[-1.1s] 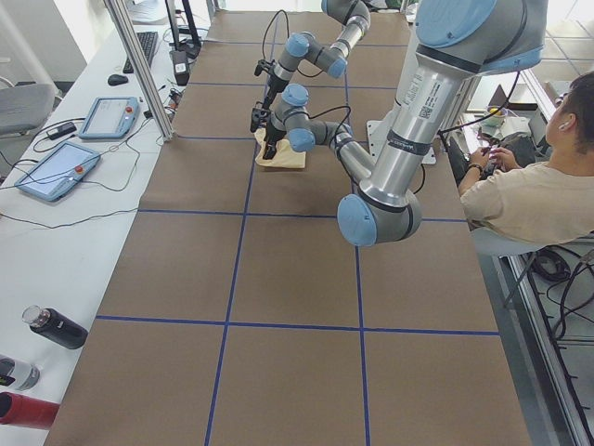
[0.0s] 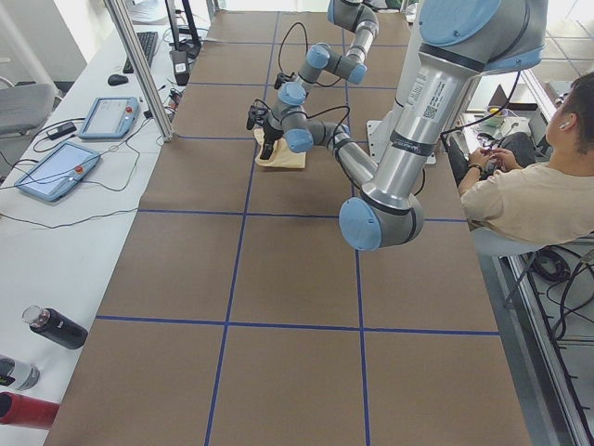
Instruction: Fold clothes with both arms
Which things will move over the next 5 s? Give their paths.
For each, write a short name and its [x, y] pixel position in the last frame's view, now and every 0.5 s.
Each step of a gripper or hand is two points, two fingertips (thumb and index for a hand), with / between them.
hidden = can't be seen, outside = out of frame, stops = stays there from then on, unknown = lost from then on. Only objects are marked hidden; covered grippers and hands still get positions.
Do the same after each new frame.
robot's left gripper: [262, 158]/[266, 139] [262, 158]/[266, 139] [262, 158]/[266, 139] [261, 157]/[265, 139] [259, 162]/[268, 144] [244, 194]/[261, 178] [235, 272]/[255, 249] [255, 329]/[269, 298] [272, 323]/[283, 290] [280, 326]/[290, 292] [291, 336]/[299, 302]
robot's right gripper: [280, 124]/[280, 124] [263, 116]/[263, 116] [246, 126]/[247, 122] [244, 121]/[247, 110] [258, 81]/[260, 69] [272, 35]/[270, 24] [297, 6]/outside [318, 6]/outside [312, 5]/outside stops

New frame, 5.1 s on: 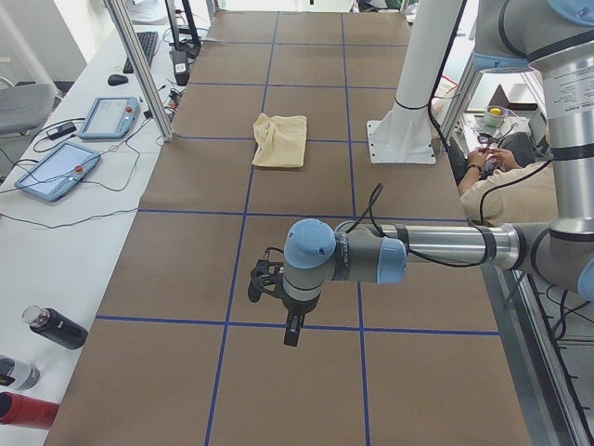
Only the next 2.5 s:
hand on the right: [492, 158]/[489, 151] [492, 158]/[489, 151] [510, 147]/[510, 138] [530, 133]/[533, 123] [535, 131]/[536, 121] [529, 136]/[525, 128]

